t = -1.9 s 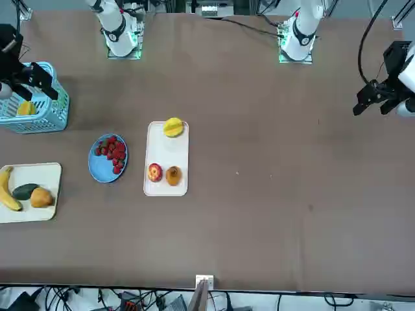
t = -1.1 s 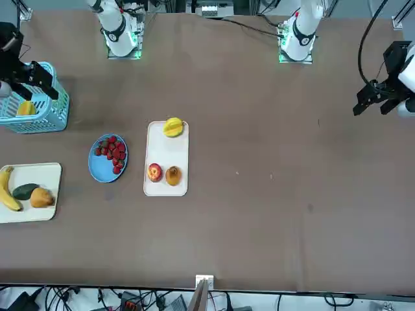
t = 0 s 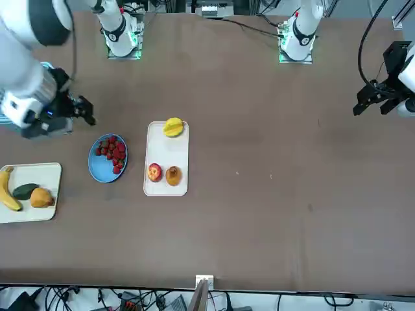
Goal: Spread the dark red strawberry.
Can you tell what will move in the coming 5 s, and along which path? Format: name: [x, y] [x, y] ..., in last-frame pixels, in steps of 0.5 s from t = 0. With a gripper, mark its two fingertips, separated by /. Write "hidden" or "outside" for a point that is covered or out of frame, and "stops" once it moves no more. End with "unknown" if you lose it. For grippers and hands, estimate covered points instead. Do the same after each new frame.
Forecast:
left gripper: [93, 124]/[71, 128] [107, 135]/[95, 140] [113, 143]/[105, 147] [116, 144]/[109, 148] [119, 144]/[113, 150] [121, 145]/[116, 151] [121, 145]/[117, 151] [120, 146]/[117, 152] [119, 146]/[115, 152] [106, 151]/[102, 157] [100, 157]/[96, 163]

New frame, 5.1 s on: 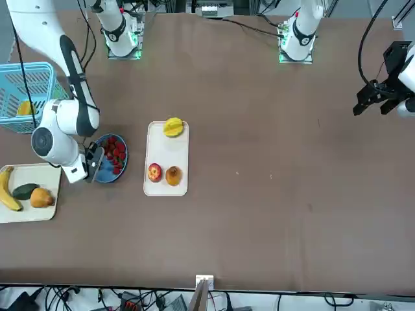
left gripper: [99, 158]/[95, 165] [99, 157]/[94, 164] [97, 151]/[91, 158] [100, 144]/[93, 151] [105, 139]/[99, 146] [106, 139]/[100, 146] [108, 140]/[101, 147] [107, 141]/[102, 147] [107, 141]/[102, 146] [107, 141]/[102, 146] [103, 145]/[99, 150]

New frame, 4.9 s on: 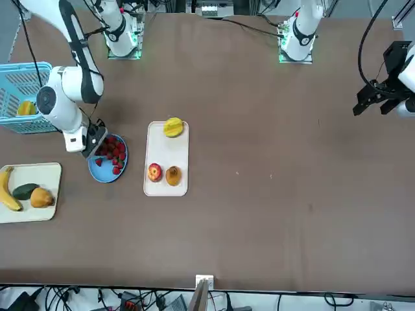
dark red strawberry: [103, 146] [97, 155] [102, 168] [104, 175] stops
left gripper: [105, 143]/[101, 148] [99, 152]/[94, 157] [104, 165]/[99, 171] [106, 171]/[101, 178] [93, 157]/[79, 166] [79, 143]/[57, 154] [66, 121]/[39, 129] [52, 104]/[25, 109] [52, 102]/[25, 103] stops

